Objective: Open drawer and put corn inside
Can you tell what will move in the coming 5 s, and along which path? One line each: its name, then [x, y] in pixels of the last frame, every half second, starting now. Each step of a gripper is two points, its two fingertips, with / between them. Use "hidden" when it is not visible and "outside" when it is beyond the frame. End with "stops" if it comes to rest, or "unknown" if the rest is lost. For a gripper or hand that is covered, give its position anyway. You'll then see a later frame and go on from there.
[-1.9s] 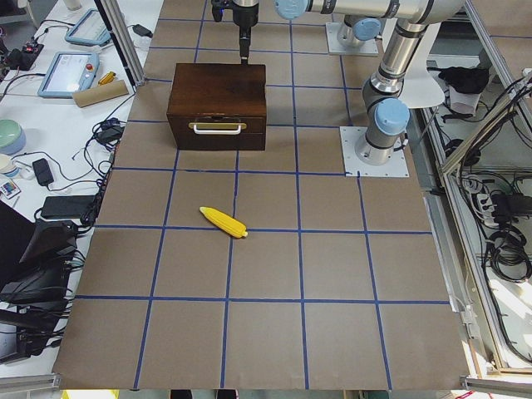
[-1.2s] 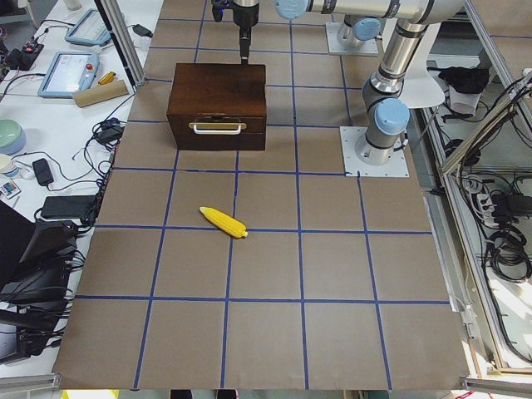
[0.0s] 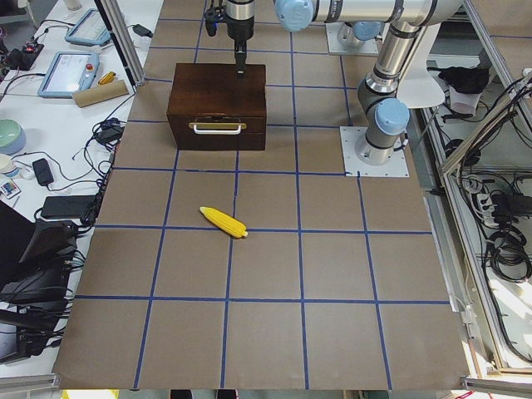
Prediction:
robot's left gripper: [240, 78]/[240, 60] [238, 119]/[240, 98] [235, 151]/[239, 128] [227, 172]/[230, 149] [221, 172]/[222, 150] [217, 159]/[217, 135] [215, 150]/[217, 127] [216, 152]/[218, 129] [218, 155]/[219, 132] [218, 158]/[220, 136] [219, 164]/[220, 141]

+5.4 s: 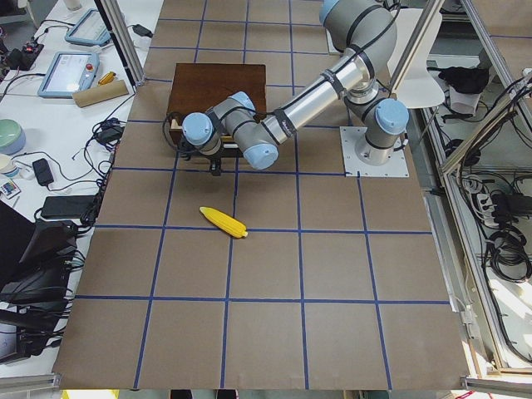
wooden drawer with white handle: [217, 121] [217, 132] [217, 136] [216, 139] stops
robot's left gripper: [220, 172]/[220, 149] [222, 181]/[222, 158] [224, 187]/[223, 163] [224, 189]/[224, 165] [225, 192]/[224, 168] [219, 190]/[219, 165] [220, 205]/[223, 180] [216, 219]/[220, 195] [216, 228]/[221, 205] [222, 234]/[227, 212] [224, 236]/[229, 214]

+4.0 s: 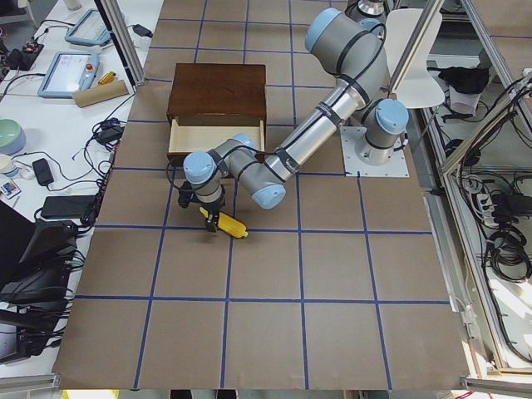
yellow corn cob: [224, 222] [224, 222] [224, 222] [223, 222] [222, 223] [221, 223] [219, 216] [215, 183] [210, 149] [210, 133] [209, 130]
robot's left gripper: [216, 228]/[222, 206] [222, 234]/[227, 212] [225, 236]/[229, 214] [224, 236]/[228, 216] [226, 232]/[228, 221] [225, 232]/[227, 221] [222, 221]/[223, 217] [221, 195]/[222, 194] [218, 162]/[218, 161] [217, 143]/[218, 142] [217, 140]/[217, 139]

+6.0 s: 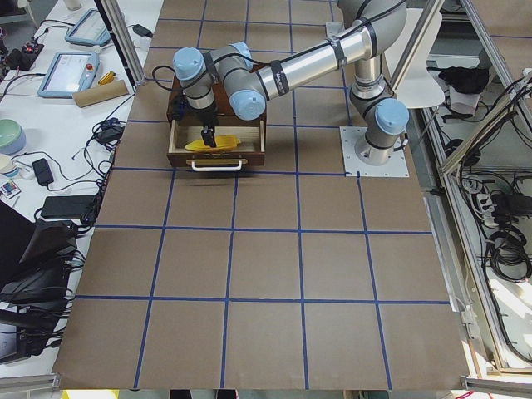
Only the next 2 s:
robot's left gripper: [214, 146]/[216, 126] [215, 141]/[217, 121] [225, 113]/[227, 94] [235, 76]/[238, 60] [241, 65]/[245, 49]

